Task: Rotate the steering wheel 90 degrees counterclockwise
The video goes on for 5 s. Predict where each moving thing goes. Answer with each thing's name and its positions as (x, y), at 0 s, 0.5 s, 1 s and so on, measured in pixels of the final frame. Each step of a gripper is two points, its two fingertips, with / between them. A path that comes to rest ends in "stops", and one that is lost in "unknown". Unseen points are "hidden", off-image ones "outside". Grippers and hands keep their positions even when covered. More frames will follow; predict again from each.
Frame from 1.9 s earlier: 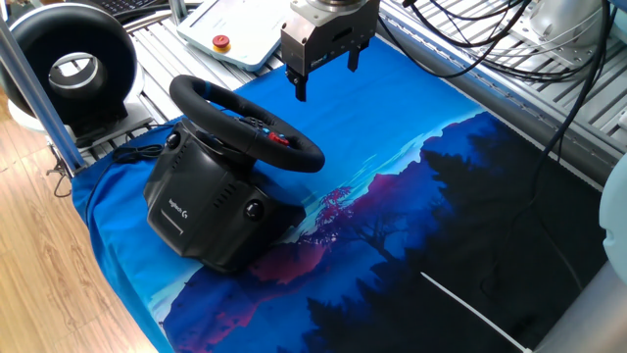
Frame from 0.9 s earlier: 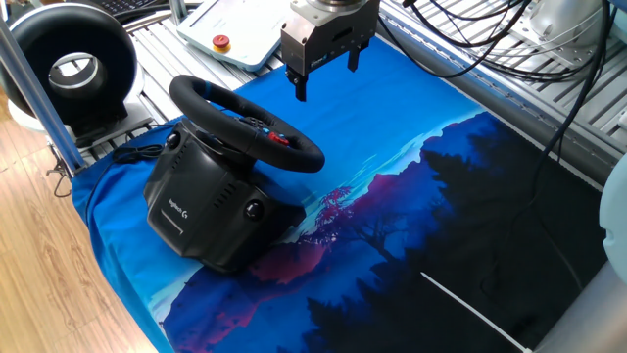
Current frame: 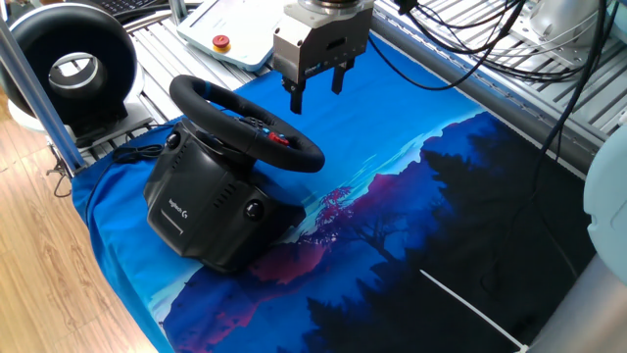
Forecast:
two-finger robot gripper: (297, 113)/(336, 93) (302, 111)/(330, 97) (309, 108)/(320, 103) (305, 113)/(311, 110) (288, 126)/(293, 124) (276, 136)/(281, 135) (271, 141)/(276, 141) (271, 144)/(276, 144) (274, 146)/(279, 145) stops

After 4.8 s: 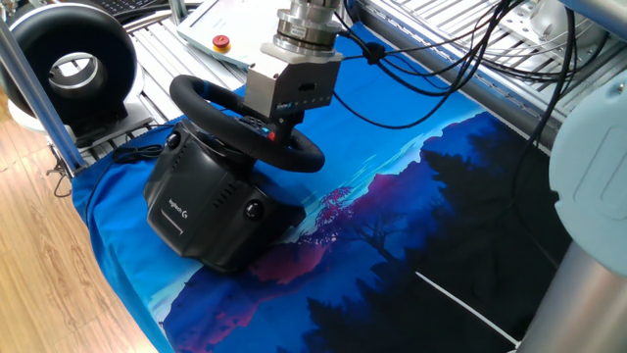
two-finger robot gripper: (278, 148)/(283, 147) (278, 147)/(283, 146) (279, 150)/(284, 149) (280, 155)/(285, 154) (281, 159)/(286, 158) (284, 159)/(288, 156) (286, 155)/(290, 152) (290, 150)/(293, 147) (294, 141)/(297, 137) (293, 133)/(297, 130) (285, 136)/(288, 134)

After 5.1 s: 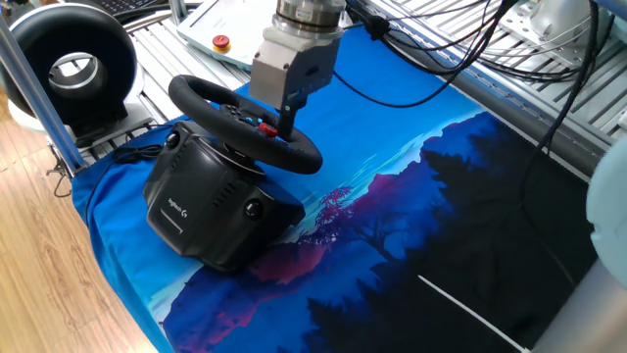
two-finger robot gripper: (282, 138)/(286, 136) (266, 126)/(271, 125) (247, 116)/(252, 115) (236, 117)/(241, 117) (230, 125)/(235, 125) (234, 130)/(239, 130) (243, 136)/(247, 135) (251, 142)/(255, 141) (254, 144)/(258, 143) (257, 146)/(261, 144) (261, 146)/(265, 144)

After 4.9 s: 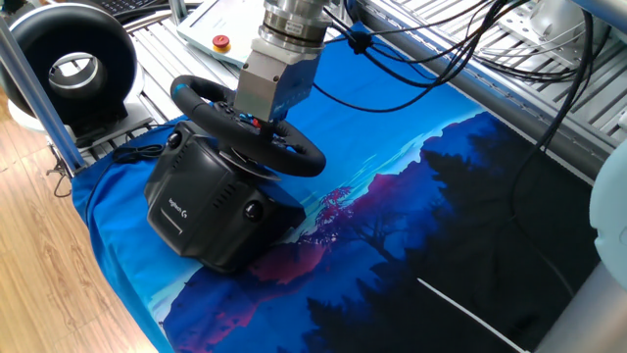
two-finger robot gripper: (262, 146)/(265, 144) (258, 145)/(262, 143) (254, 144)/(258, 142) (259, 145)/(263, 143) (264, 153)/(268, 151) (267, 153)/(271, 151) (274, 143)/(278, 140) (282, 130)/(286, 127) (295, 126)/(299, 123) (304, 127)/(307, 124) (303, 133)/(306, 130)

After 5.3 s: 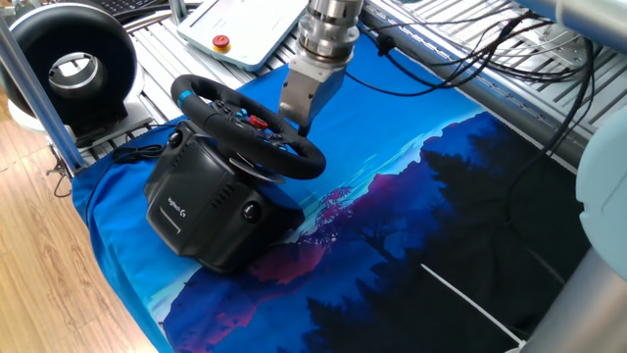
two-finger robot gripper: (301, 136)/(304, 133) (295, 147)/(298, 144) (292, 148)/(295, 145) (288, 146)/(291, 144) (290, 148)/(293, 145) (300, 154)/(303, 152) (298, 154)/(301, 151) (289, 150)/(292, 147) (277, 151)/(280, 148) (269, 149)/(272, 146) (254, 134)/(257, 131)

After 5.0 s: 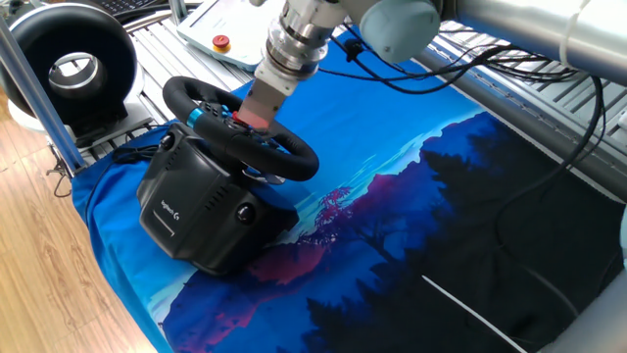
two-finger robot gripper: (254, 134)/(257, 131) (258, 131)/(261, 128) (276, 120)/(280, 117) (289, 105)/(292, 102) (316, 95)/(320, 92) (331, 123)/(335, 119) (345, 146)/(350, 141) (354, 145)/(359, 140) (364, 144)/(368, 139) (369, 143)/(374, 138) (368, 148)/(373, 143)

